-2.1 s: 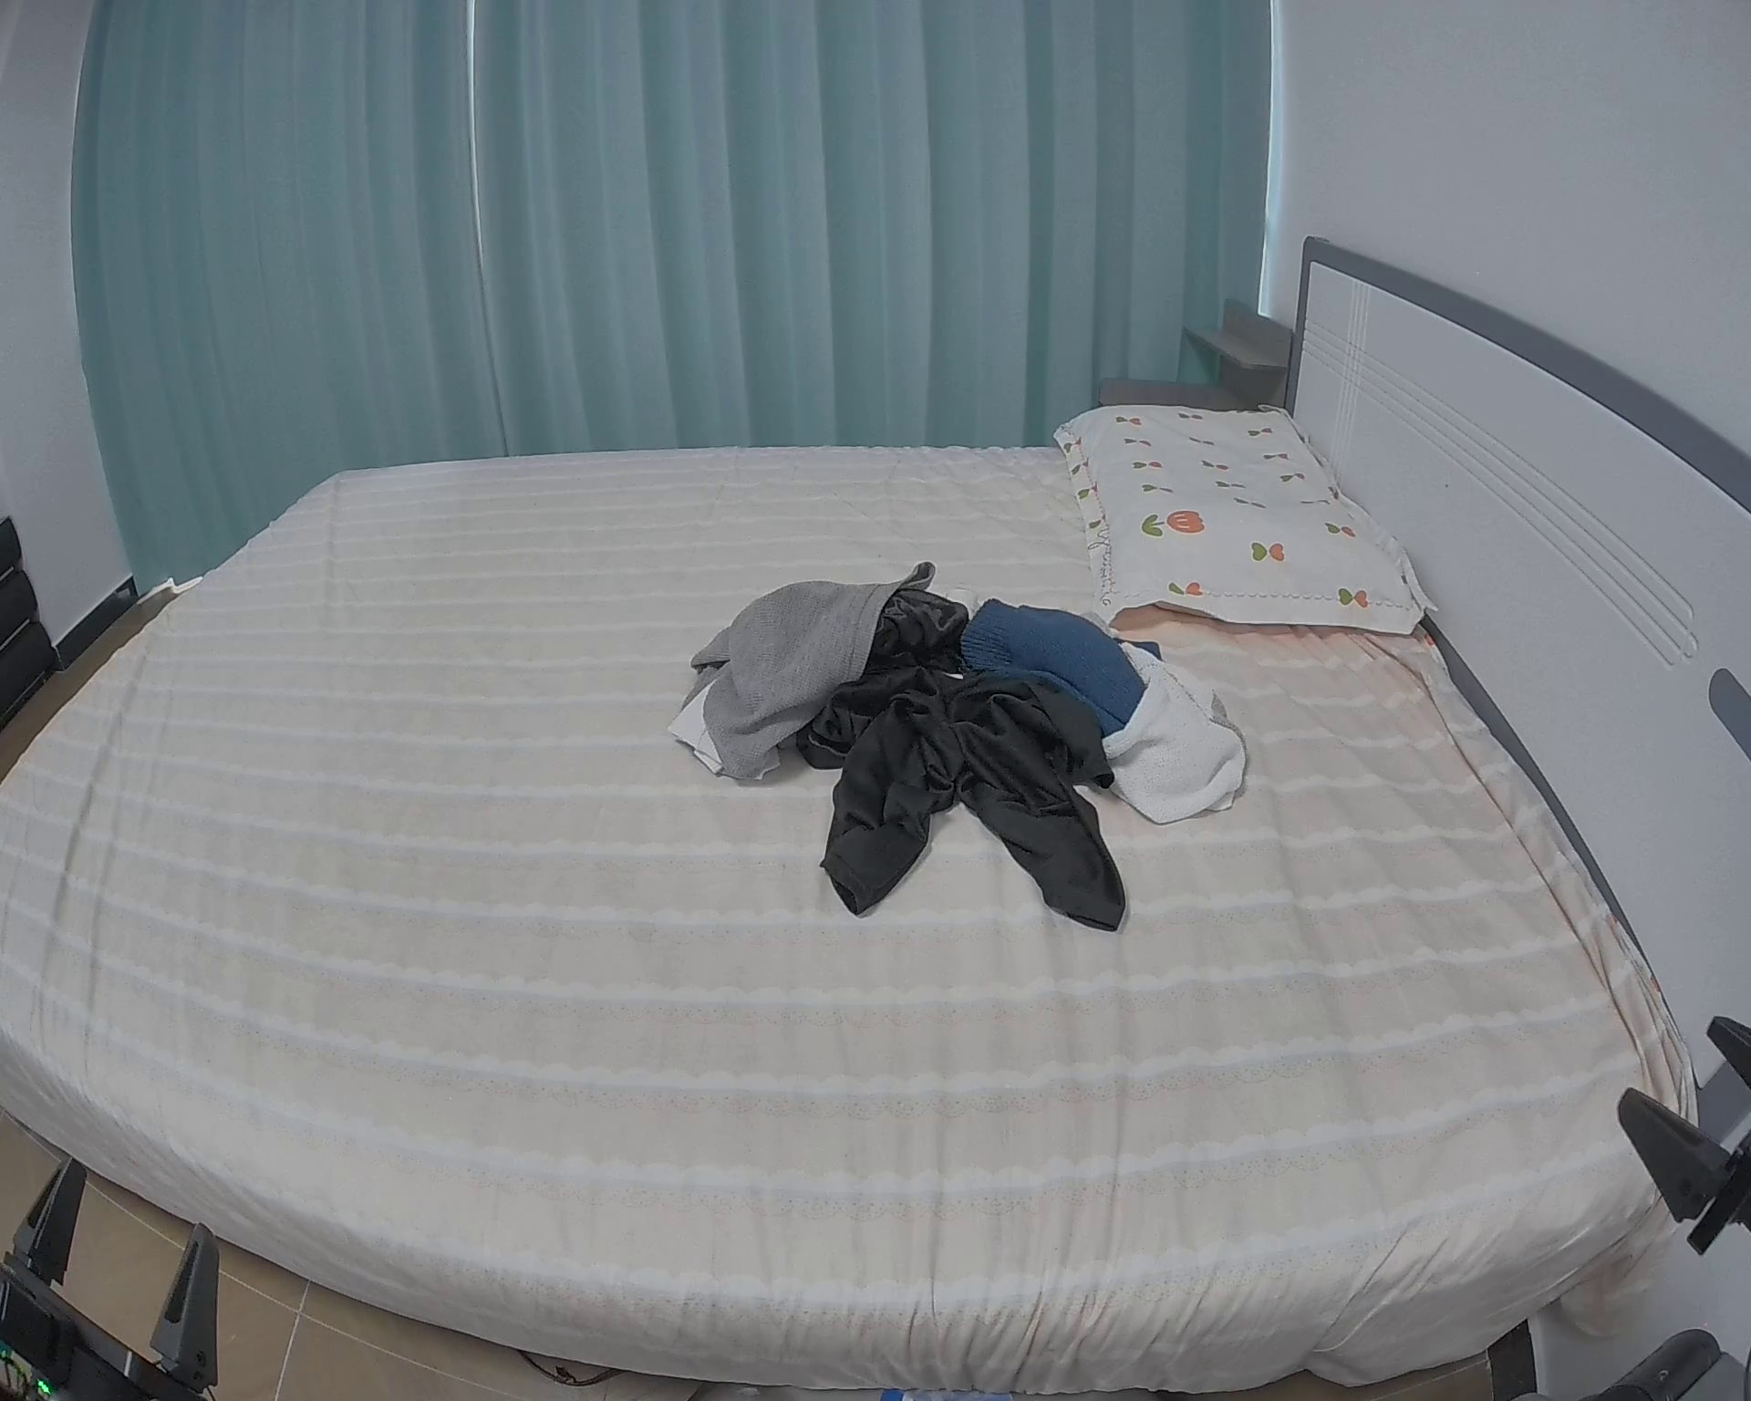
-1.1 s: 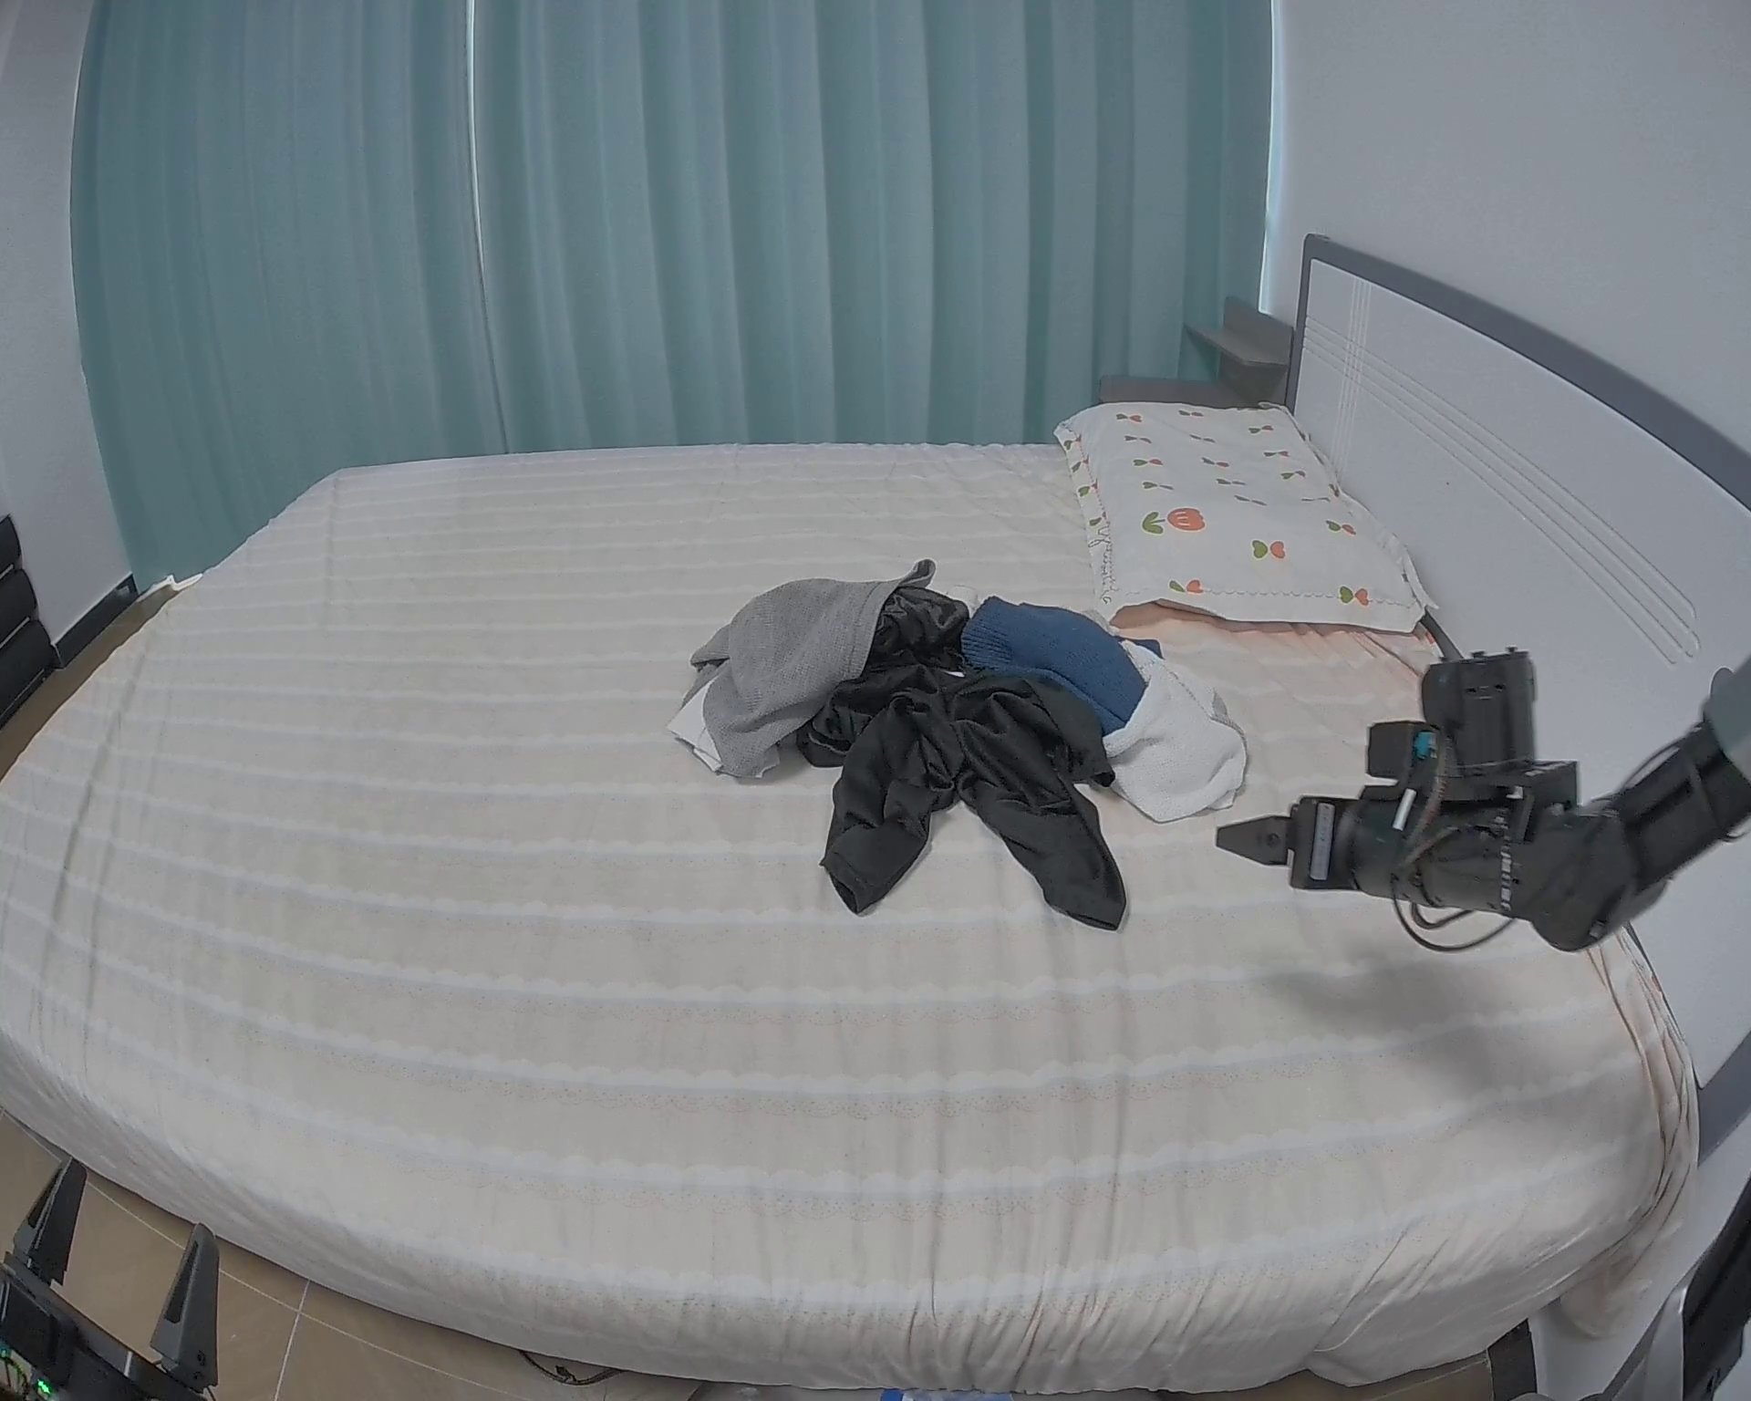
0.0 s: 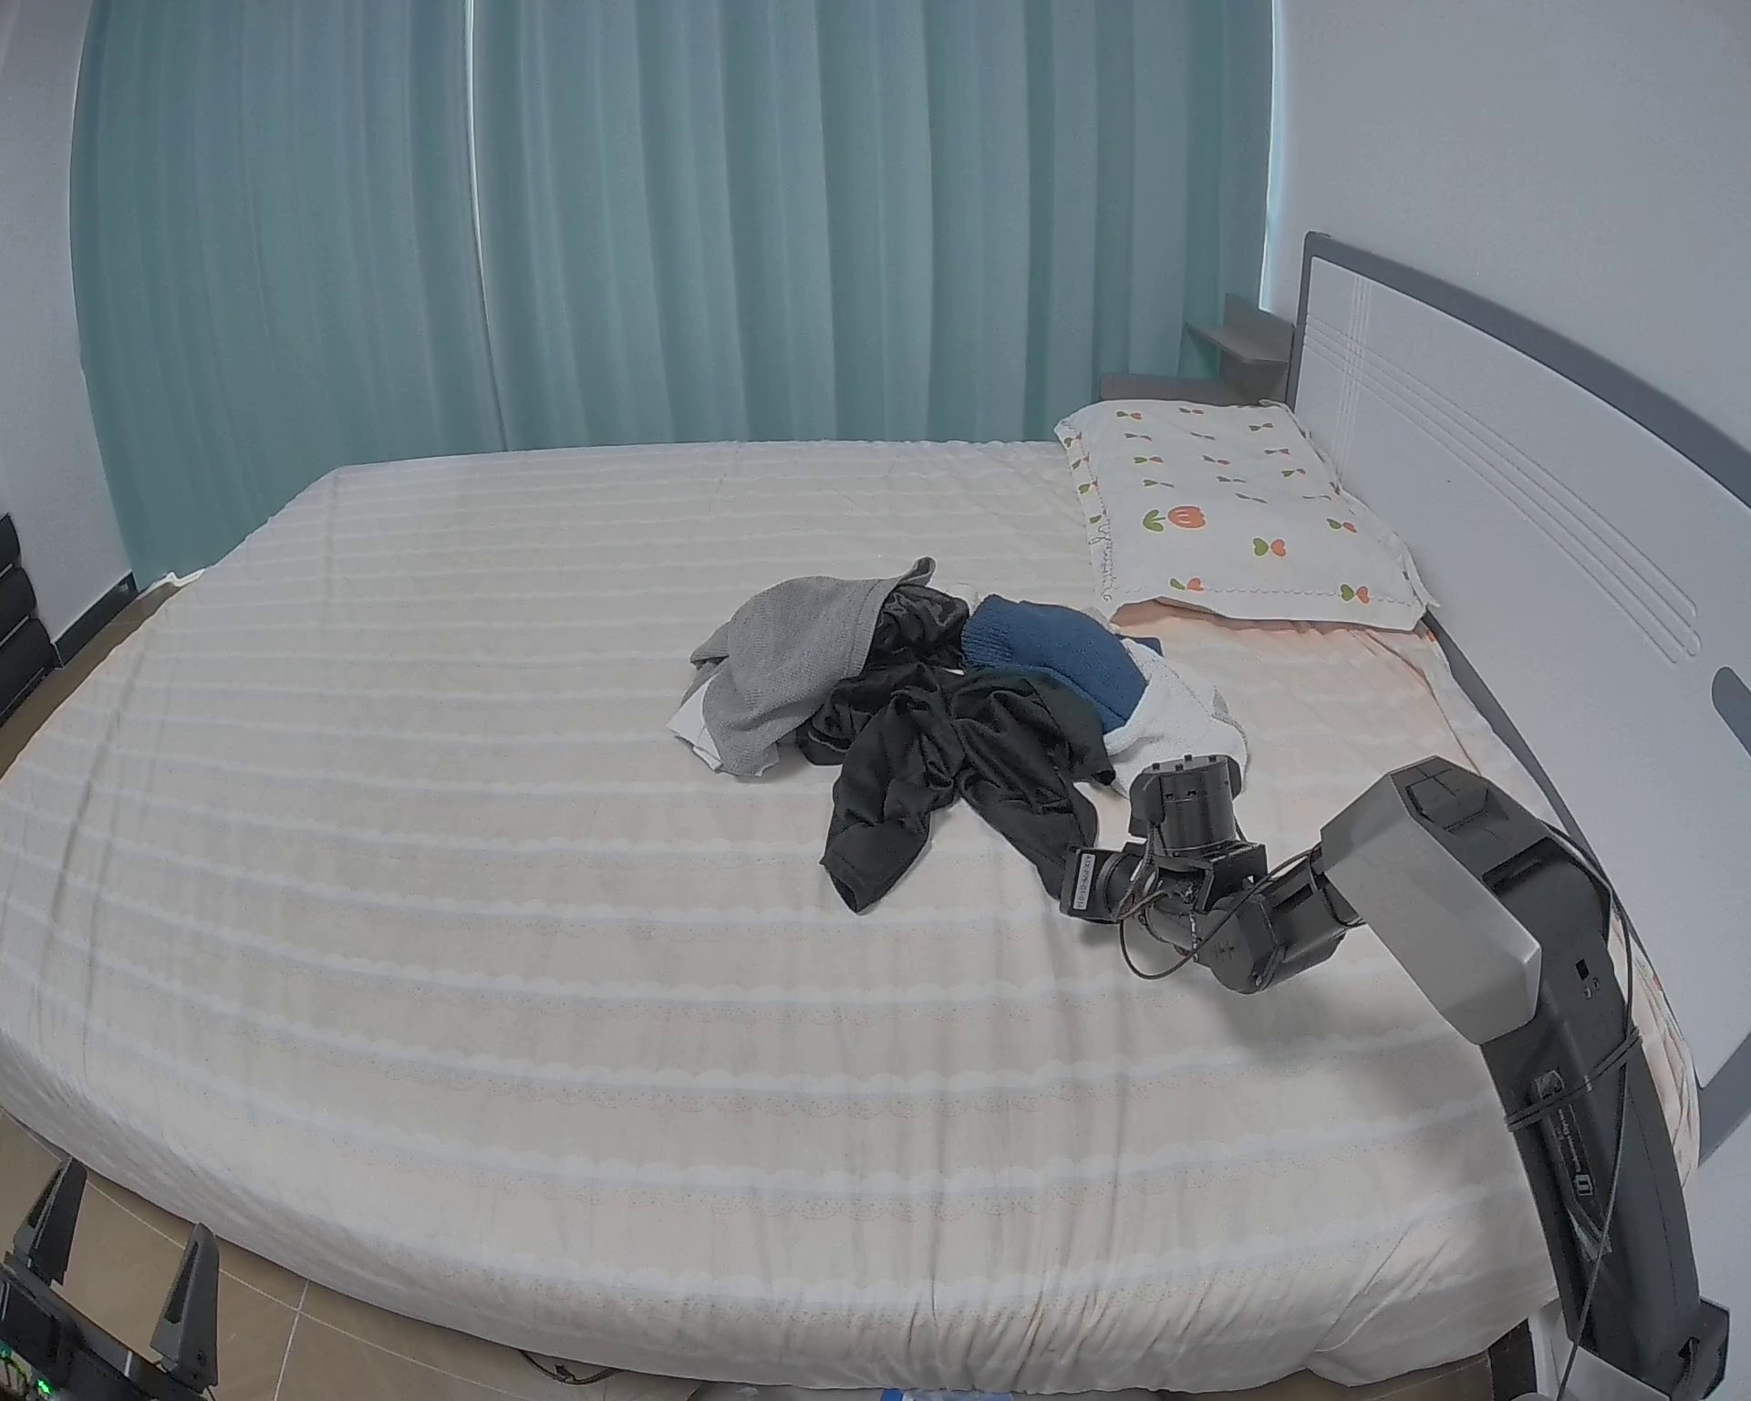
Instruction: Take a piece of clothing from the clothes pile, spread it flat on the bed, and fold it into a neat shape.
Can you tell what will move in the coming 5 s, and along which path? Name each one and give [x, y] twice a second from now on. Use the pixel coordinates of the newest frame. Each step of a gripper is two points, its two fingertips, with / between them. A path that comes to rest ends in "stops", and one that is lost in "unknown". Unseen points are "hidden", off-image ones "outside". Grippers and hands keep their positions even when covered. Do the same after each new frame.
black T-shirt: [963, 769] [968, 777] [1001, 783] [1037, 786] [1072, 788] [1102, 788] [1111, 774] [1123, 748] [1127, 744] [1121, 765] [1092, 813]
robot's left gripper: [82, 1166]/[205, 1231] [83, 1166]/[205, 1231] [83, 1166]/[205, 1231] [86, 1166]/[211, 1235] [37, 1077]/[138, 1141] [237, 1012]/[363, 1081] [519, 977]/[662, 1015] [783, 944]/[921, 959] [835, 938]/[960, 938] [837, 943]/[843, 942] [787, 788]/[794, 785]
robot's right gripper: [1084, 856]/[1089, 857] [1105, 891]/[1110, 893] [1202, 833]/[1206, 837] [1227, 683]/[1230, 688] [1246, 624]/[1249, 630] [1259, 598]/[1261, 604] [1272, 533]/[1274, 539] [1273, 471]/[1275, 478] [1271, 454]/[1273, 461] [1262, 496]/[1264, 502] [1229, 496]/[1232, 502]

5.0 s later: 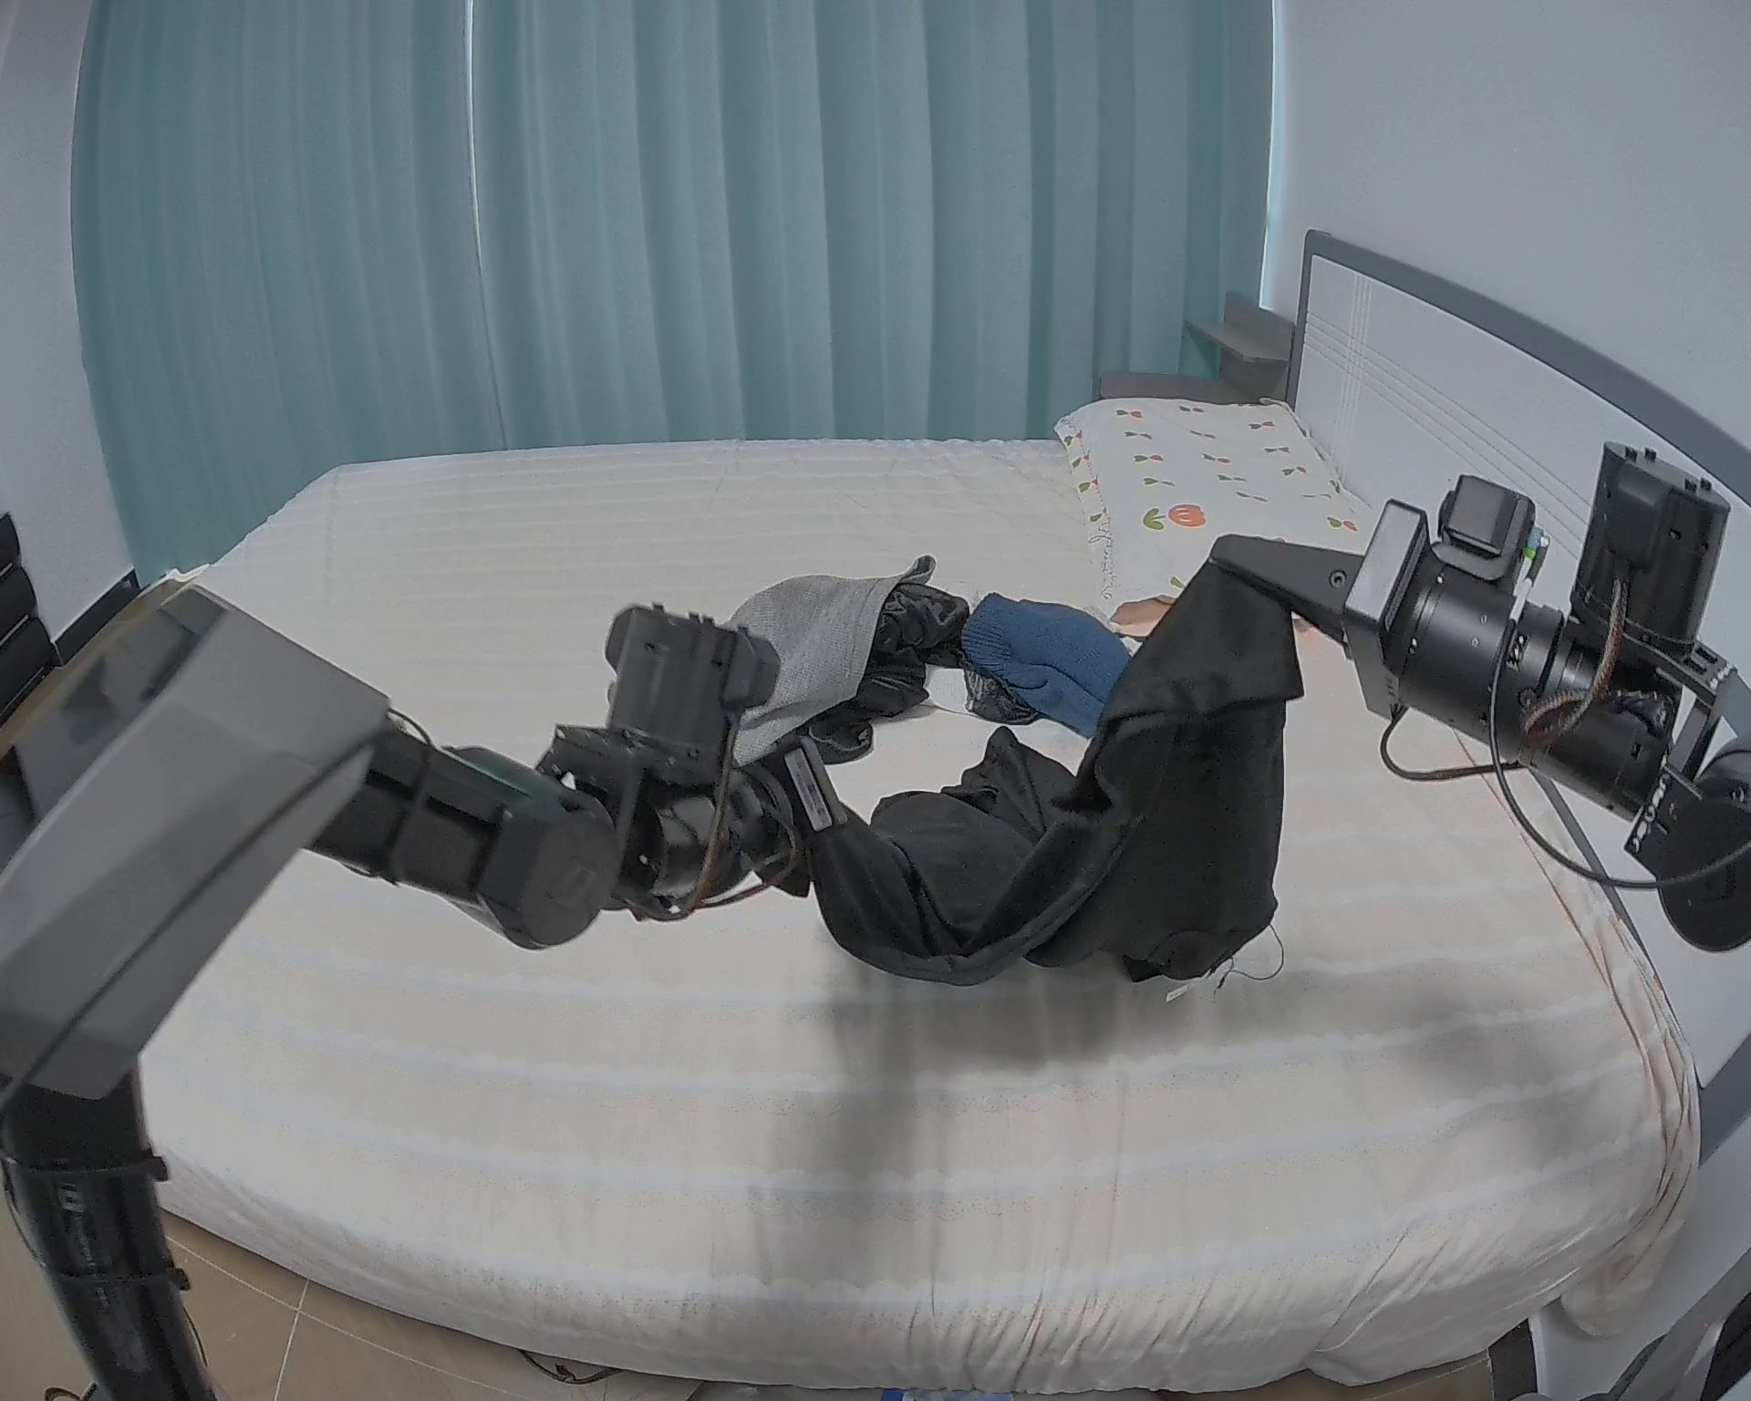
black T-shirt: [1092, 813] [1064, 755] [1015, 890] [990, 935] [980, 919] [1003, 914] [1015, 911] [1020, 912] [1025, 919] [1029, 931] [1030, 940]
robot's left gripper: [787, 788]/[794, 785] [718, 725]/[725, 720] [743, 920]/[750, 915] [740, 977]/[748, 973] [731, 958]/[739, 953] [689, 907]/[696, 902] [679, 894]/[686, 889] [677, 892]/[684, 887] [674, 889]/[681, 884] [663, 879]/[670, 874] [629, 857]/[635, 852]
robot's right gripper: [1229, 496]/[1232, 502] [1205, 493]/[1209, 499] [1156, 802]/[1160, 806] [1141, 841]/[1146, 844] [1138, 828]/[1143, 831] [1156, 773]/[1161, 778] [1169, 732]/[1173, 737] [1173, 719]/[1177, 725] [1168, 729]/[1171, 734] [1163, 728]/[1167, 733] [1164, 714]/[1168, 720]

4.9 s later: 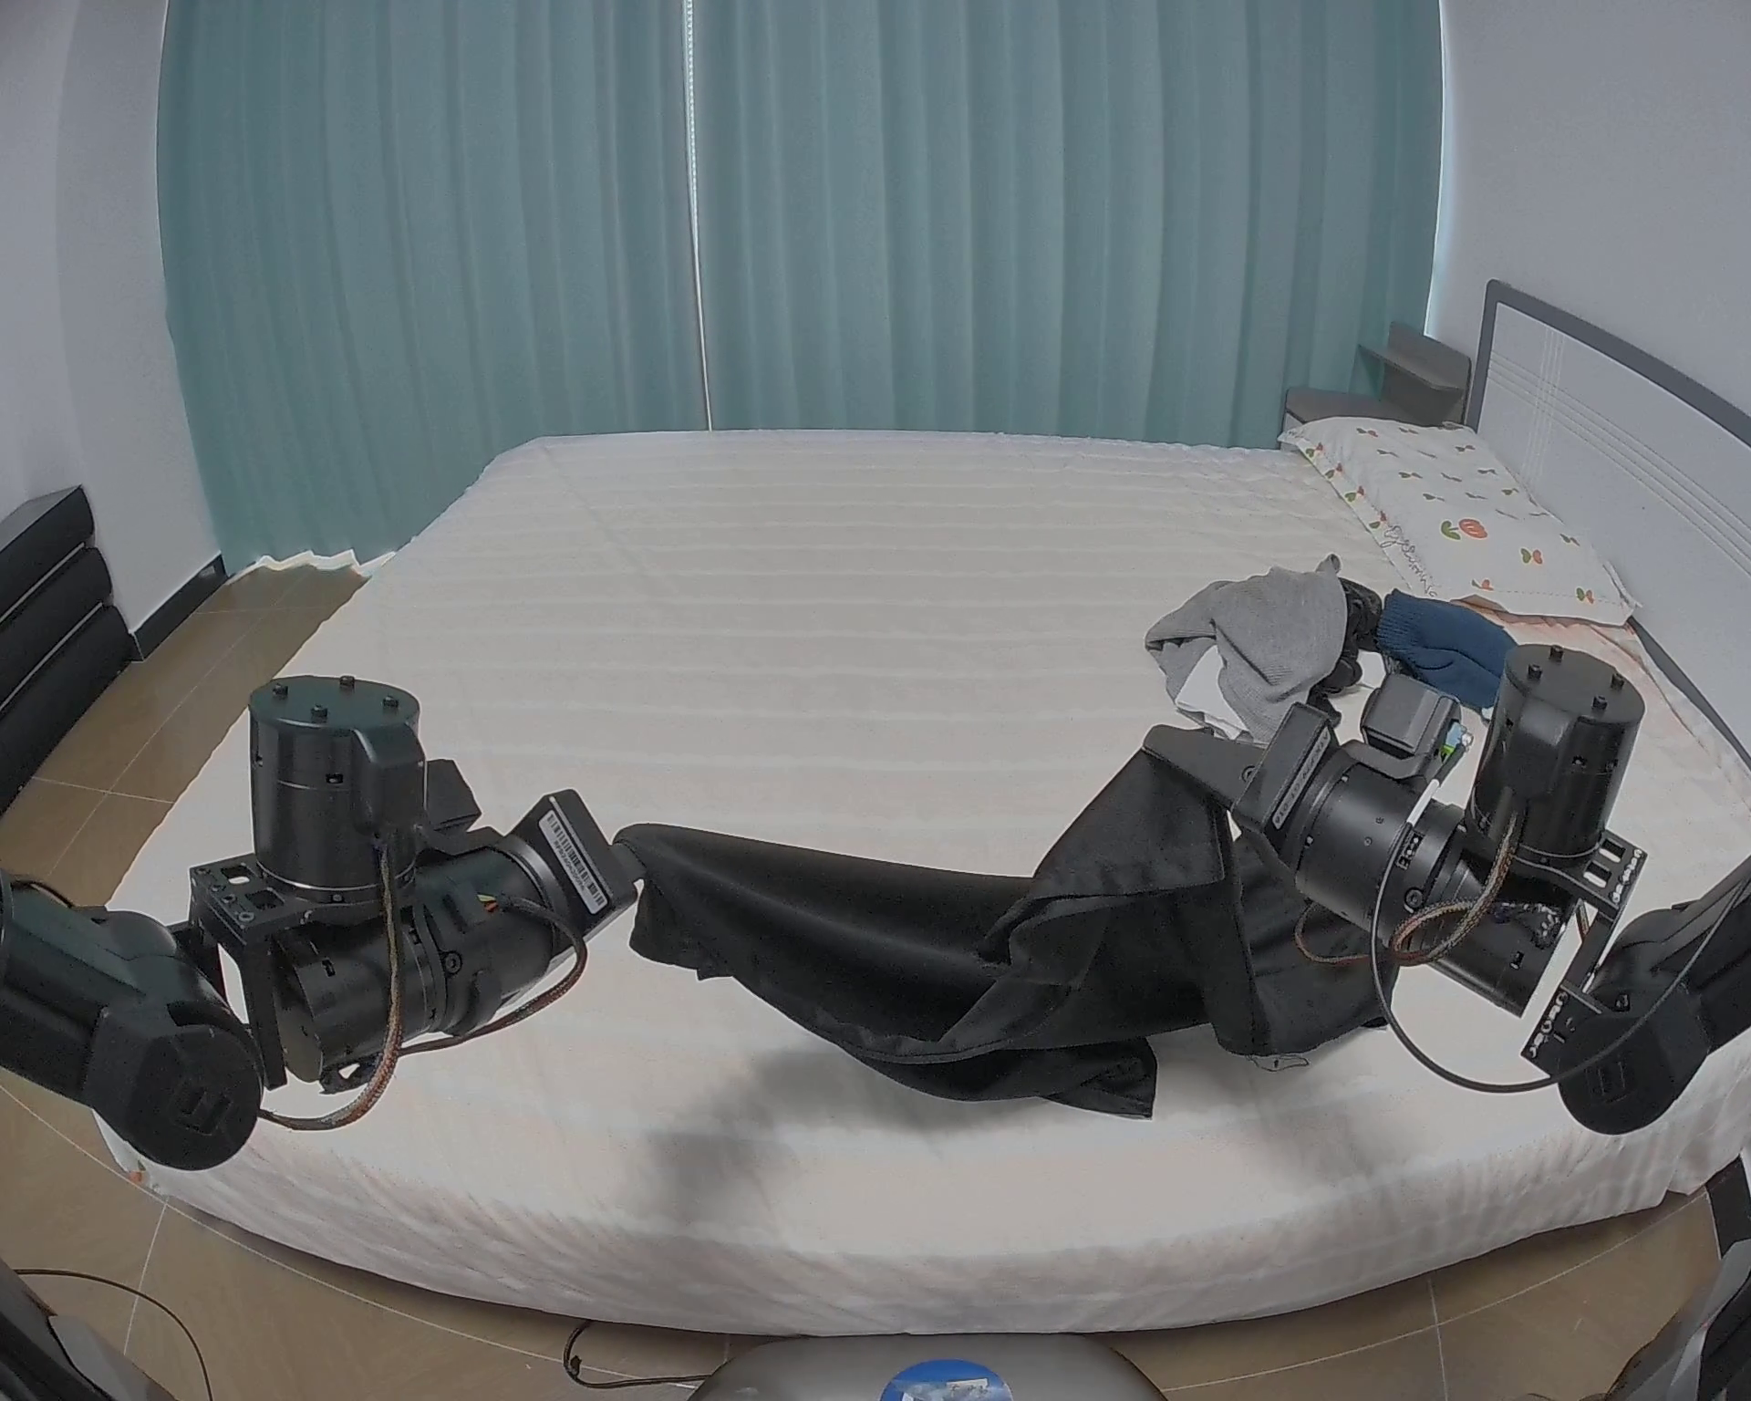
black T-shirt: [1029, 939] [1034, 947] [1040, 971] [1046, 955] [1044, 880] [1048, 834] [1040, 908] [1033, 981] [1023, 1024] [1014, 1049] [1012, 1054]
robot's left gripper: [636, 860]/[643, 855] [621, 851]/[627, 846] [628, 898]/[634, 892] [570, 897]/[577, 892] [485, 615]/[491, 606] [614, 509]/[621, 501] [673, 589]/[679, 583] [721, 711]/[727, 706] [702, 801]/[763, 750] [646, 863]/[734, 788] [626, 917]/[723, 852]
robot's right gripper: [1164, 719]/[1167, 724] [1233, 724]/[1237, 729] [1311, 762]/[1314, 768] [1476, 715]/[1478, 722] [1691, 228]/[1691, 239] [1385, 161]/[1388, 170] [1263, 271]/[1267, 278] [1192, 492]/[1196, 497] [1155, 585]/[1198, 643] [1207, 679]/[1269, 760] [1238, 786]/[1302, 864]

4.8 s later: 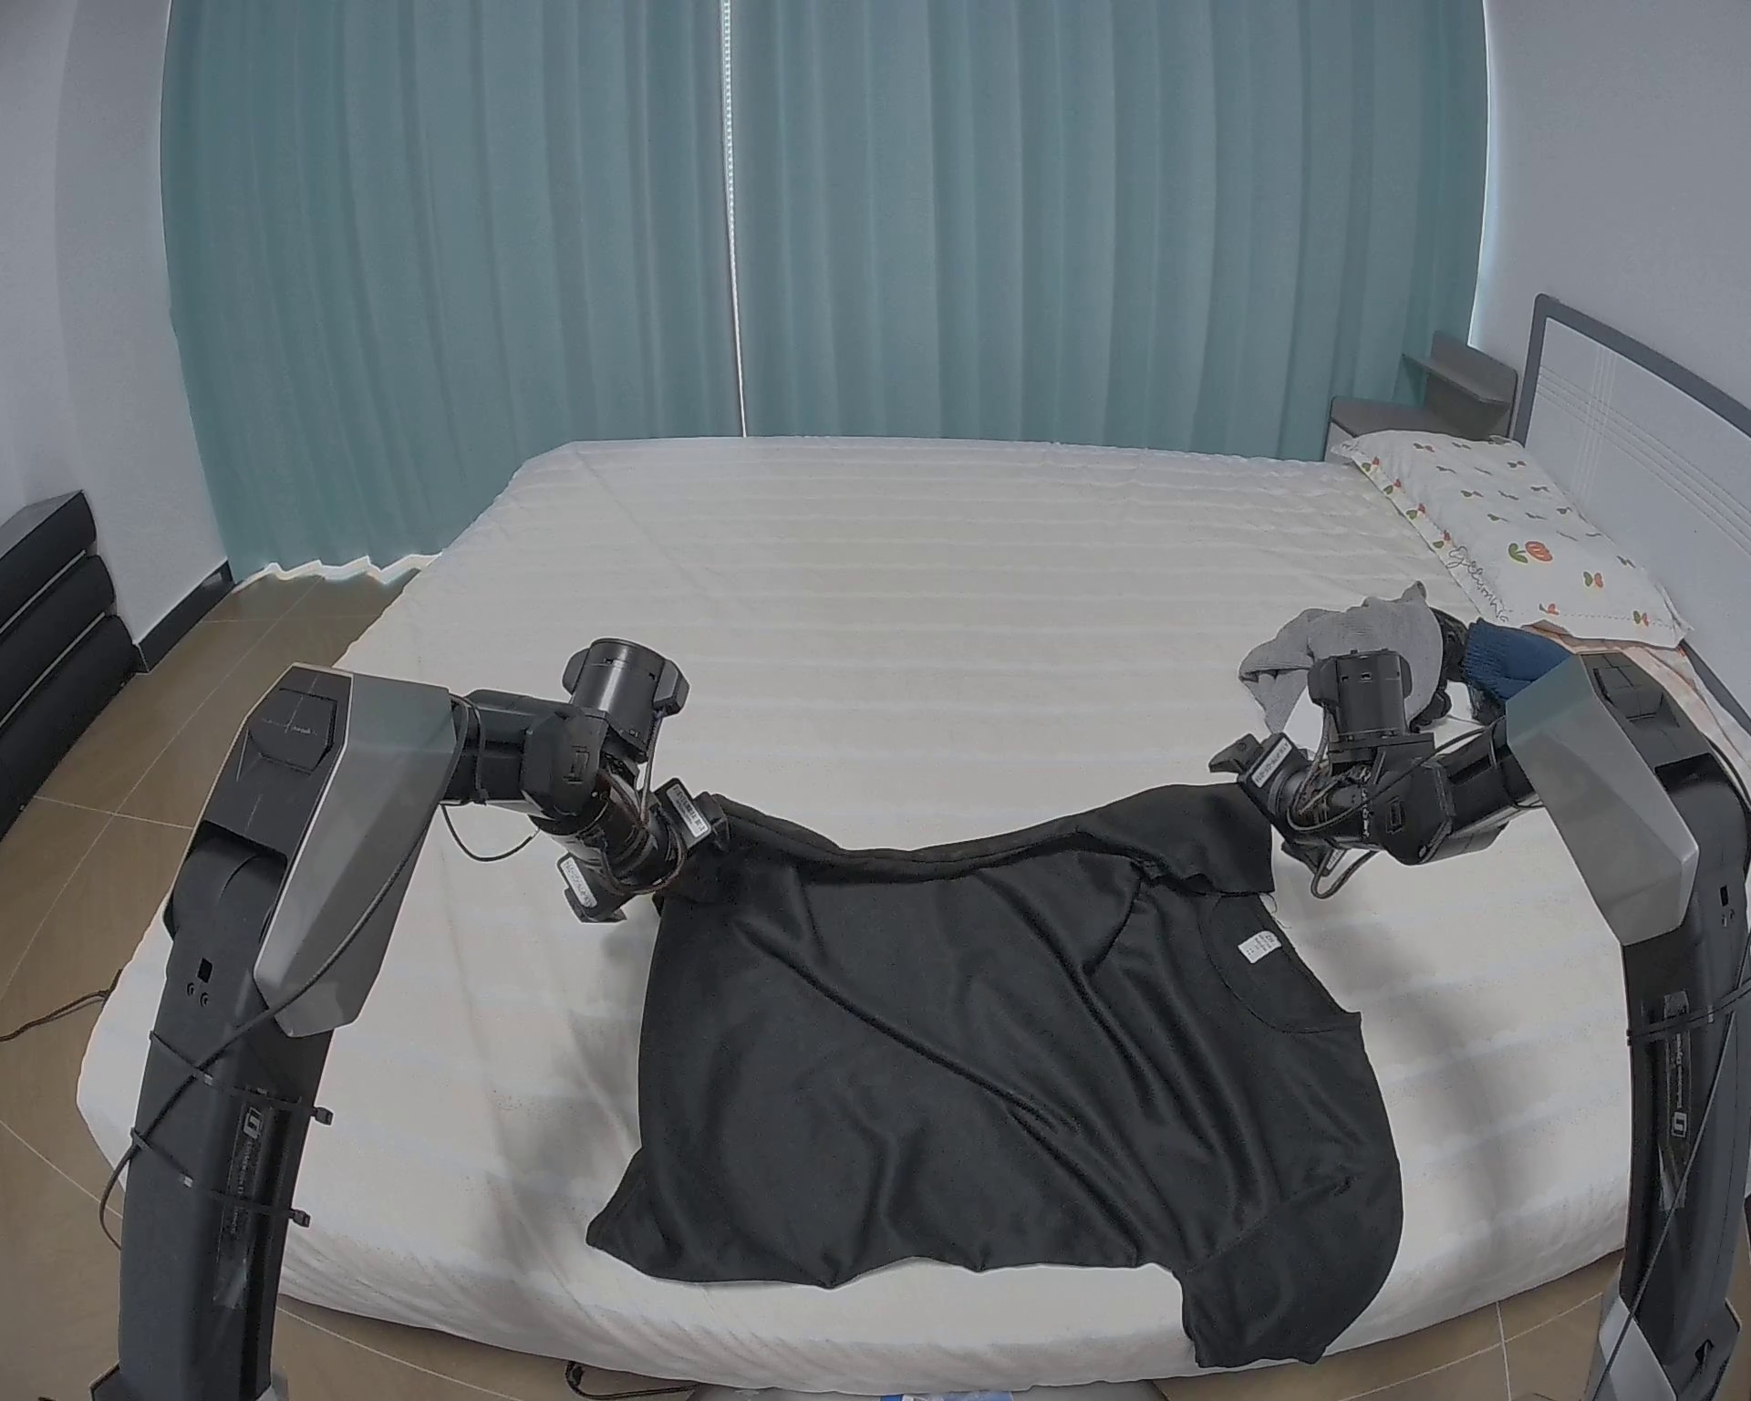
robot's left gripper: [621, 916]/[718, 851] [632, 920]/[729, 852] [619, 900]/[706, 809] [636, 865]/[721, 779] [658, 887]/[744, 813] [685, 847]/[696, 839] [652, 799]/[658, 794] [598, 854]/[678, 778] [583, 916]/[657, 824] [619, 948]/[665, 834] [617, 960]/[662, 843]
robot's right gripper: [1226, 769]/[1293, 846] [1260, 814]/[1320, 894] [1262, 799]/[1316, 887] [1274, 757]/[1309, 861] [1281, 769]/[1315, 874] [1276, 773]/[1310, 877] [1266, 766]/[1300, 870] [1251, 759]/[1286, 864] [1206, 774]/[1249, 880] [1147, 813]/[1198, 912] [1144, 762]/[1192, 854]

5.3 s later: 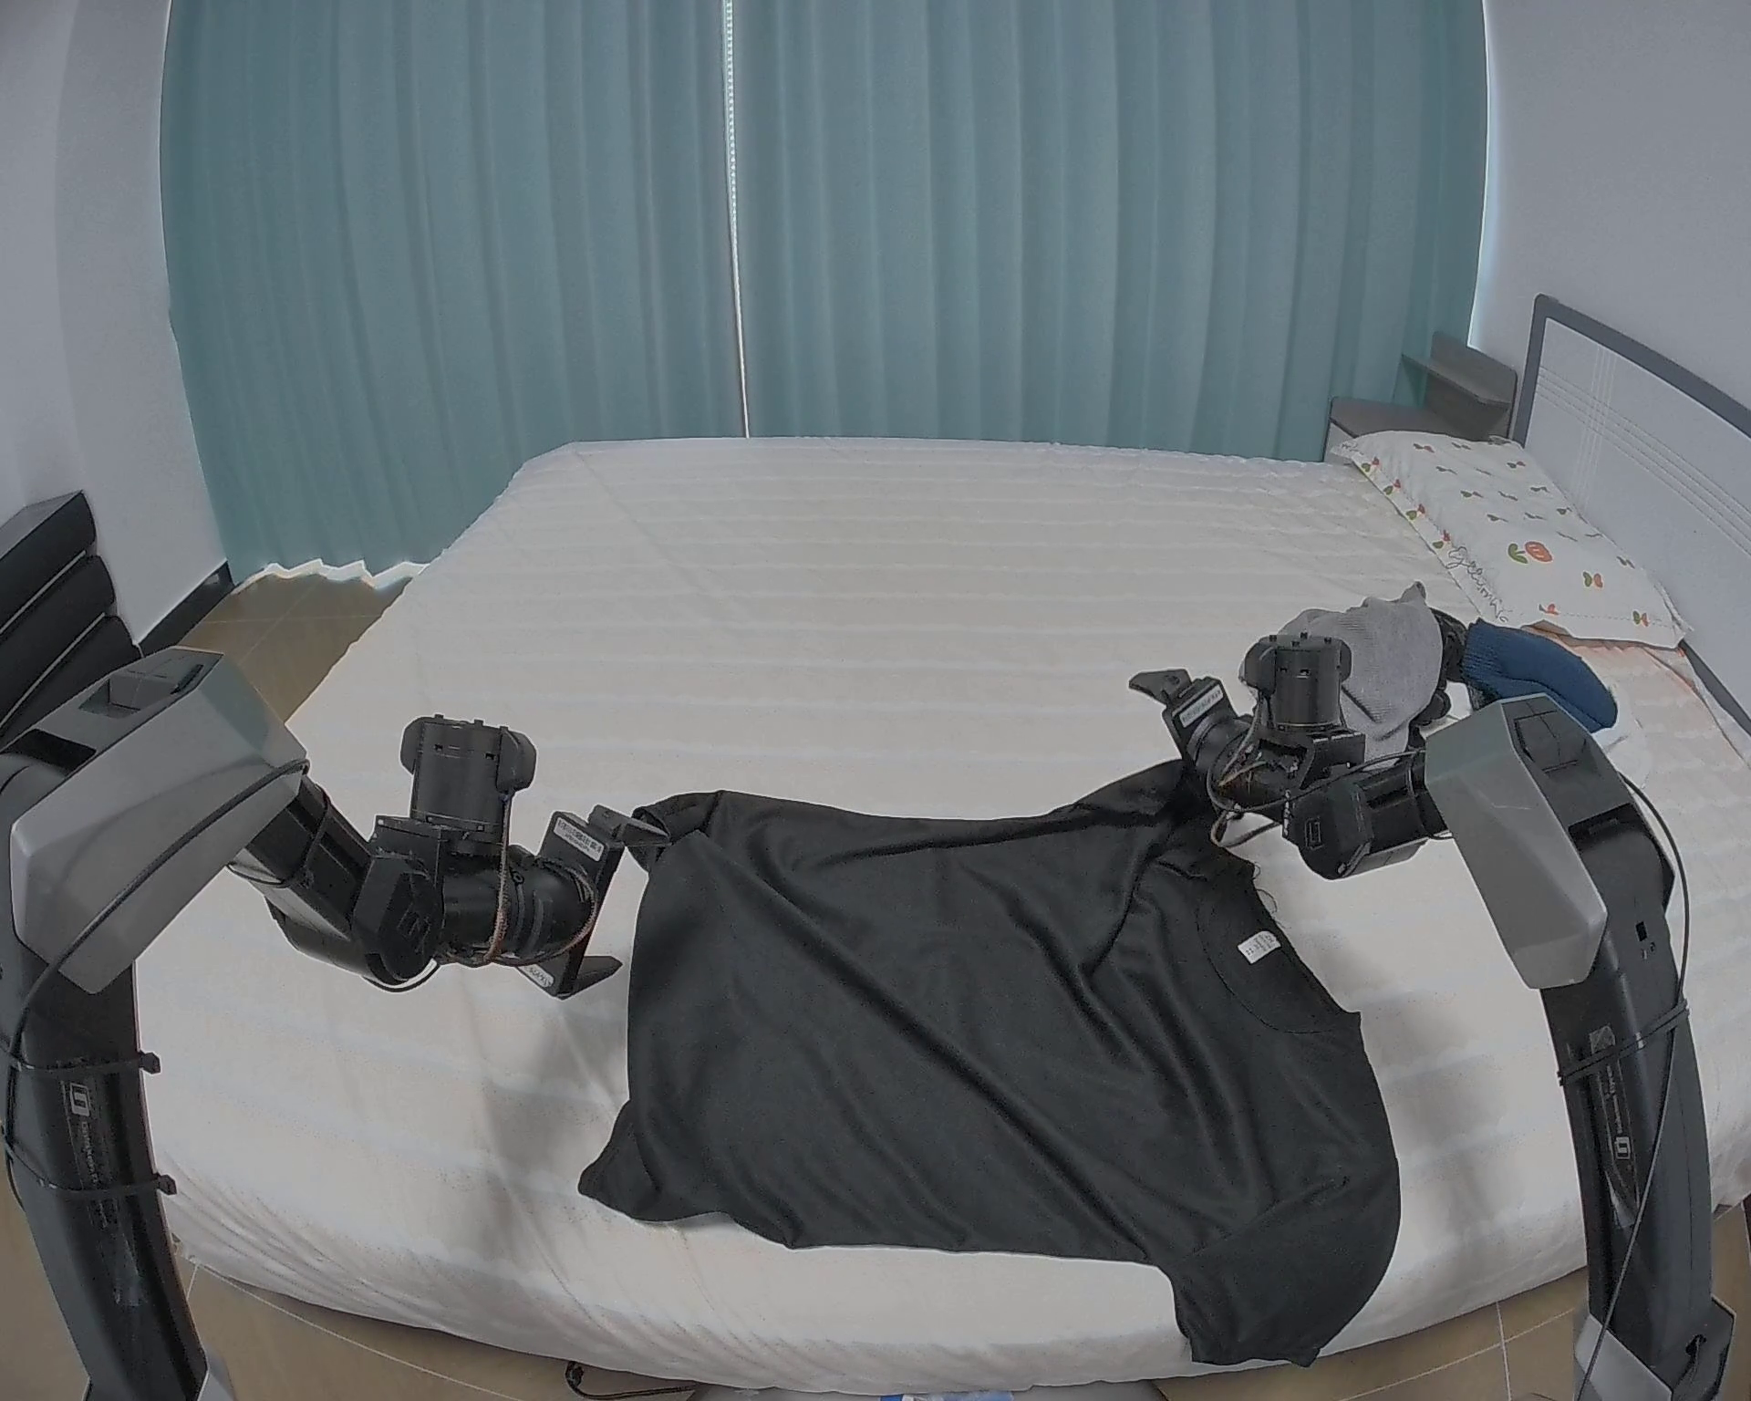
black T-shirt: [1004, 1034] [1004, 1032] [1004, 1032] [1004, 1032] [1005, 1030] [1006, 1028] [1007, 1026] [1007, 1026] [1007, 988] [983, 982] [960, 976]
robot's left gripper: [617, 960]/[662, 844] [616, 960]/[661, 843] [616, 960]/[661, 843] [616, 960]/[661, 844] [616, 960]/[662, 844] [617, 961]/[663, 844] [618, 966]/[664, 849] [617, 999]/[666, 882] [636, 1069]/[696, 953] [641, 1078]/[702, 961] [606, 1082]/[668, 968]
robot's right gripper: [1144, 656]/[1187, 743] [1149, 662]/[1209, 724] [1177, 736]/[1240, 794] [1187, 763]/[1229, 801] [1241, 686]/[1244, 690] [1233, 704]/[1256, 722] [1224, 758]/[1288, 811] [1256, 843]/[1320, 910] [1278, 914]/[1334, 992] [1267, 922]/[1326, 999] [1249, 934]/[1310, 1011]

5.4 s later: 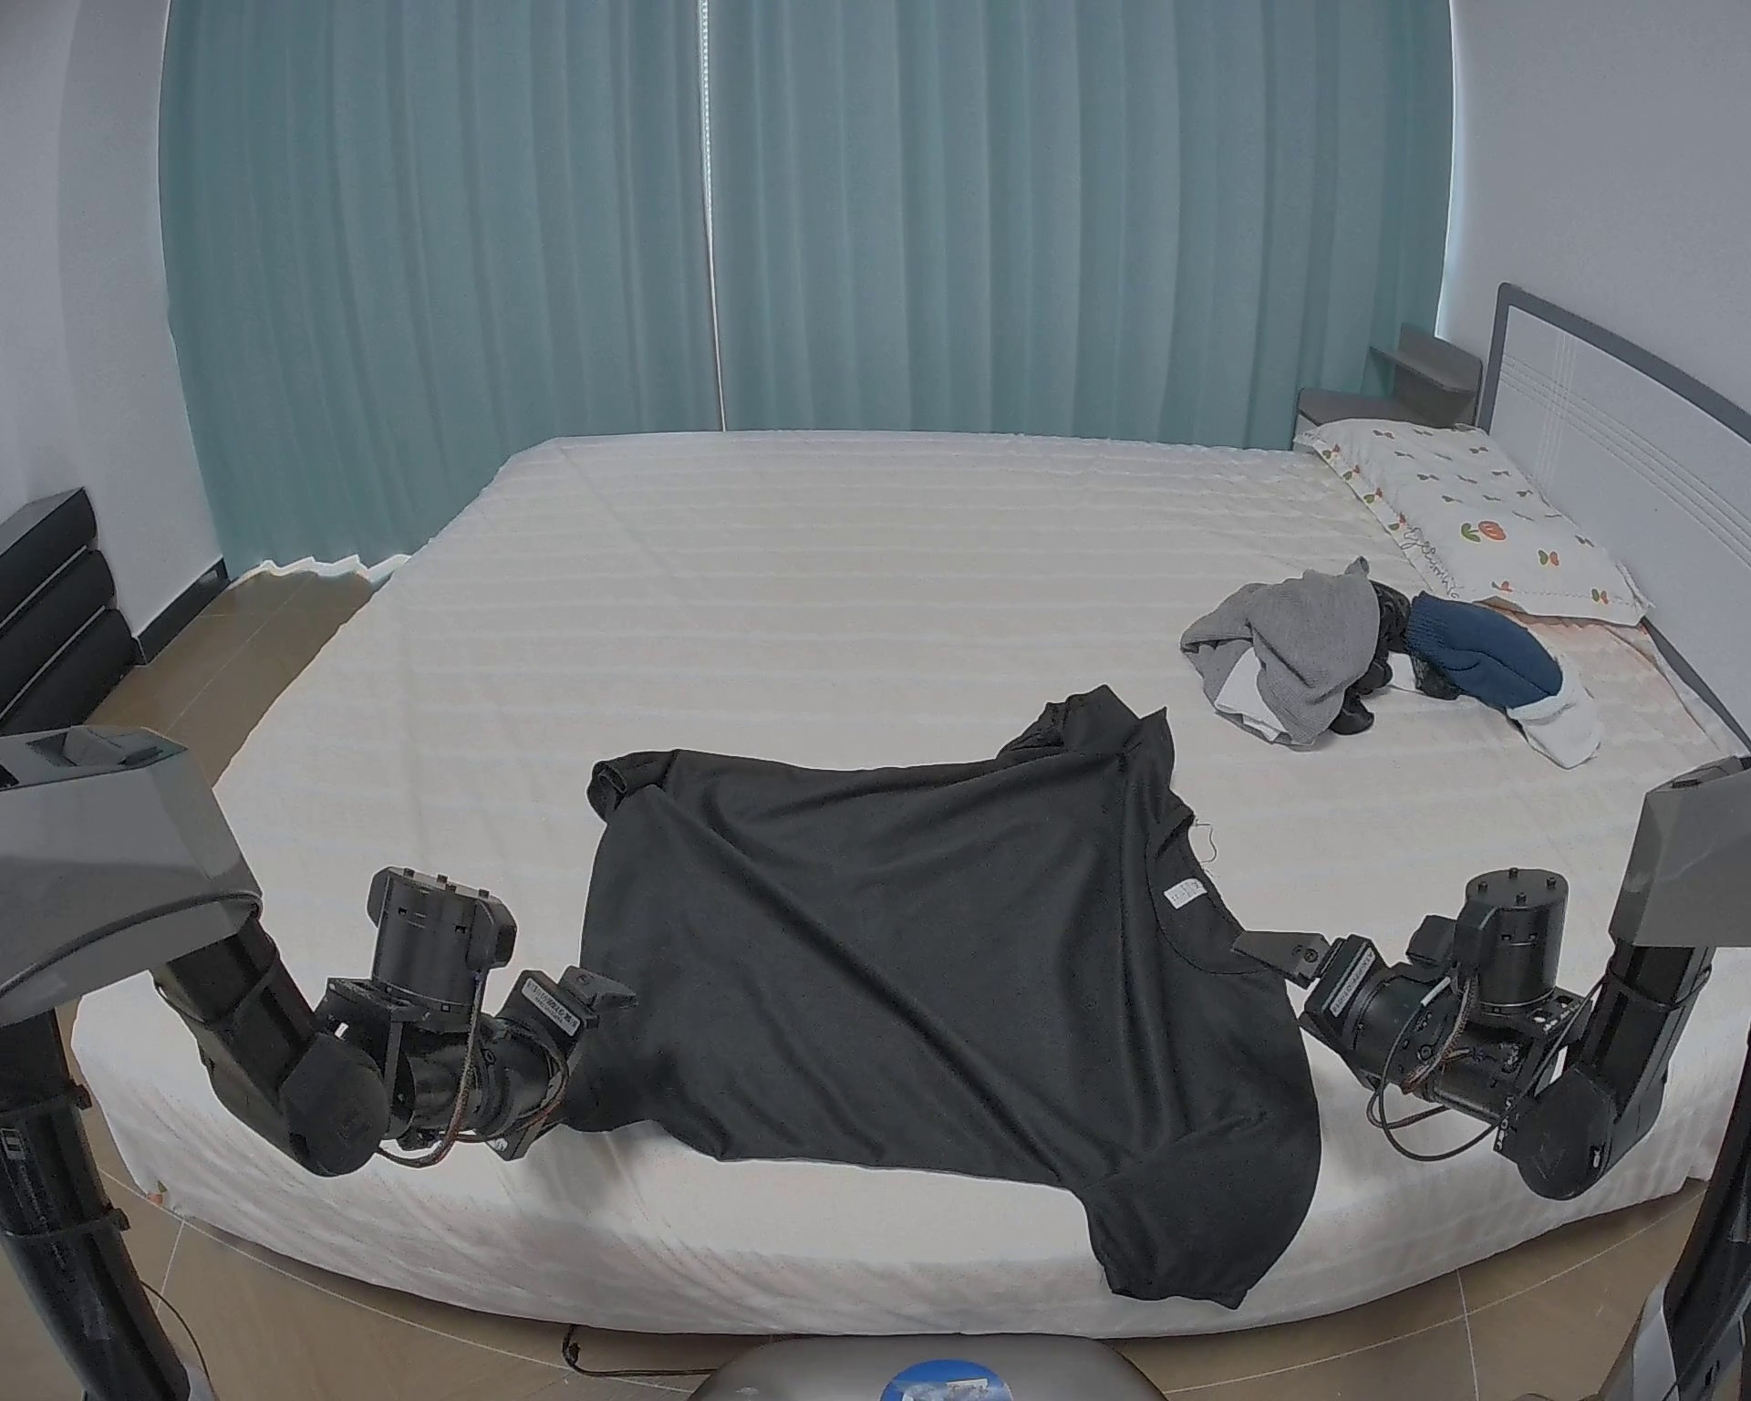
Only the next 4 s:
robot's left gripper: [560, 1112]/[625, 1004] [528, 1127]/[598, 1028] [542, 1103]/[575, 1057] [521, 1098]/[525, 1093] [469, 1121]/[475, 1118] [456, 1158]/[462, 1155] [456, 1158]/[462, 1155] [453, 1157]/[459, 1154] [449, 1171]/[455, 1169]
robot's right gripper: [1247, 929]/[1306, 1005] [1248, 936]/[1307, 1012] [1252, 931]/[1311, 1007] [1256, 934]/[1315, 1010] [1233, 1025]/[1305, 1089] [1234, 1079]/[1317, 1122] [1234, 1107]/[1320, 1142] [1303, 1159]/[1308, 1159] [1360, 1167]/[1365, 1167]

